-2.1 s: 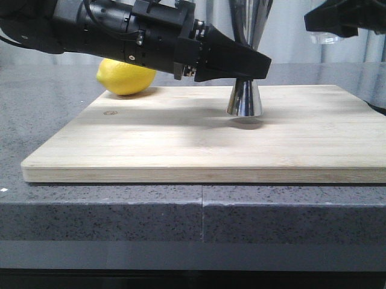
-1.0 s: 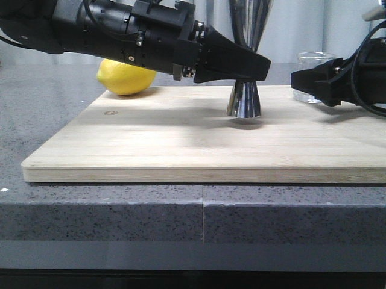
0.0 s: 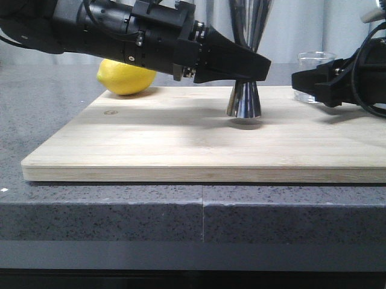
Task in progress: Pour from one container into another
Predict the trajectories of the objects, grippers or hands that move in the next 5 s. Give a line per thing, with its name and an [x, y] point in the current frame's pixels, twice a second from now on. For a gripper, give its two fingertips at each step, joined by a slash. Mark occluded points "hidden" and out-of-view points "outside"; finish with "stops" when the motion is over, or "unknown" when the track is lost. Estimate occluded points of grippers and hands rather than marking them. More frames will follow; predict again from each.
steel hourglass jigger: [247, 58] [247, 58] [247, 58] [247, 58] [231, 51] [215, 44] [208, 49] [208, 55] [209, 45] [209, 55] [207, 65]
robot's left gripper: [263, 69]/[265, 69] [263, 69]/[265, 69] [263, 69]/[265, 69] [263, 69]/[265, 70] [263, 66]/[265, 67] [235, 50]/[238, 51] [223, 60]/[225, 62] [223, 66]/[224, 67] [224, 54]/[226, 55] [224, 62]/[226, 64] [222, 71]/[224, 73]
robot's right gripper: [296, 81]/[316, 74] [296, 81]/[319, 73] [294, 75]/[321, 66] [299, 45]/[328, 36] outside outside stops

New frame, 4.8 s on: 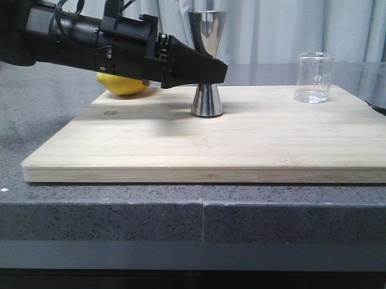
robot's left gripper: [222, 71]/[224, 73] [222, 73]/[223, 75] [221, 76]/[223, 78] [222, 75]/[223, 78] [219, 76]/[225, 84] [219, 78]/[224, 86] [200, 67]/[204, 74] [170, 49]/[171, 57] outside outside outside

